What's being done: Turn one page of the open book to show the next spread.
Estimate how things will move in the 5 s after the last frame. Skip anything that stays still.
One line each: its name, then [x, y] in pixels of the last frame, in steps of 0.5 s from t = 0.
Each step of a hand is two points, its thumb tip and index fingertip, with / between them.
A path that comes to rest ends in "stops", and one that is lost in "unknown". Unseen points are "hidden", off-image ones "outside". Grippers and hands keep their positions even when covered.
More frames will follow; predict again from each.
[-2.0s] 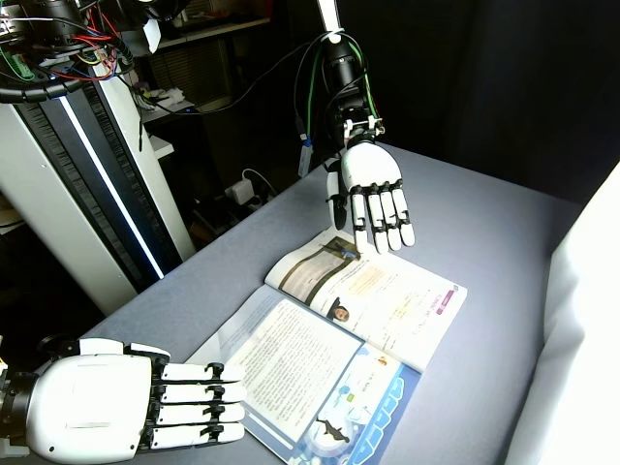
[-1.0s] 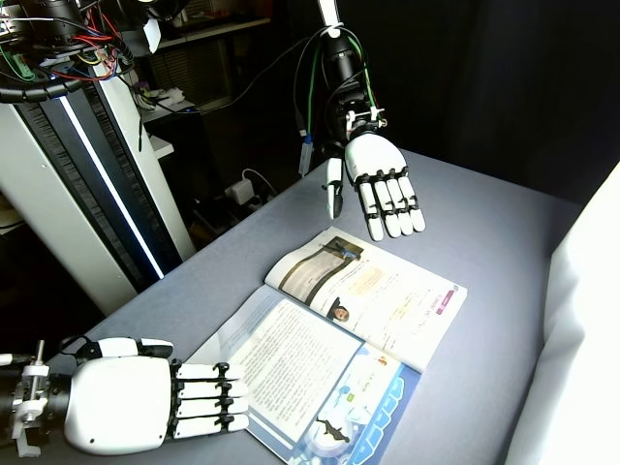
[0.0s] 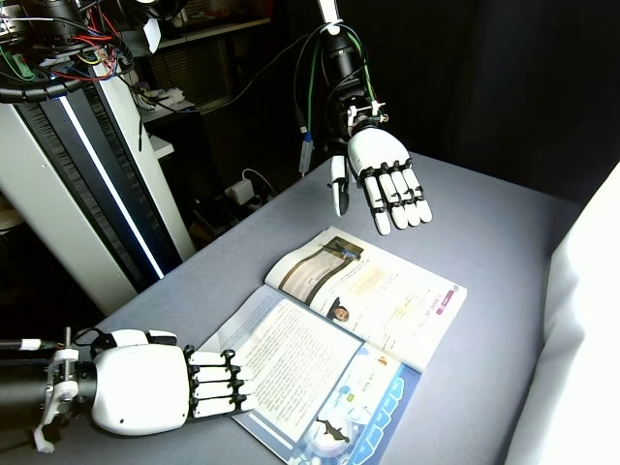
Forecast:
printed book page: [302, 380] [306, 375] [313, 367] [333, 341] [353, 315] [365, 295] [365, 294] [353, 287] [326, 317] [316, 338] [309, 358]
left white robot hand: [176, 338]/[245, 359] [186, 334]/[255, 353] [200, 326]/[268, 343] [231, 301]/[298, 312] [263, 276]/[328, 281] [282, 241]/[344, 235] [262, 196]/[318, 178] [247, 155]/[292, 130] [207, 208]/[281, 192] [194, 255]/[270, 252] [187, 300]/[258, 311]
right white robot hand: [340, 215]/[386, 234] [340, 212]/[387, 231] [340, 209]/[389, 227] [338, 204]/[391, 219] [337, 200]/[393, 211] [339, 192]/[398, 196] [350, 181]/[412, 175] [350, 177]/[418, 175] [342, 185]/[409, 183] [341, 188]/[406, 188] [342, 190]/[404, 192]

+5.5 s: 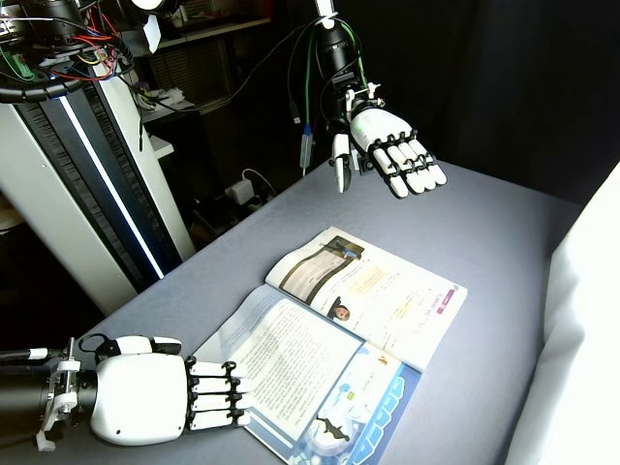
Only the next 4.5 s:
printed book page: [303, 378] [313, 363] [323, 348] [338, 327] [358, 301] [368, 291] stops
left white robot hand: [181, 345]/[246, 370] [195, 330]/[261, 350] [209, 315]/[276, 329] [232, 293]/[297, 300] [273, 257]/[334, 255] [315, 231]/[391, 220] [329, 227]/[427, 210] [266, 240]/[370, 224] [210, 280]/[295, 286] [156, 304]/[215, 317]
right white robot hand: [342, 192]/[403, 197] [344, 191]/[406, 194] [346, 190]/[408, 191] [346, 187]/[409, 188] [342, 183]/[407, 182] [338, 177]/[399, 170] [335, 176]/[392, 167] [332, 180]/[392, 173] [328, 187]/[395, 184] [337, 200]/[395, 183]

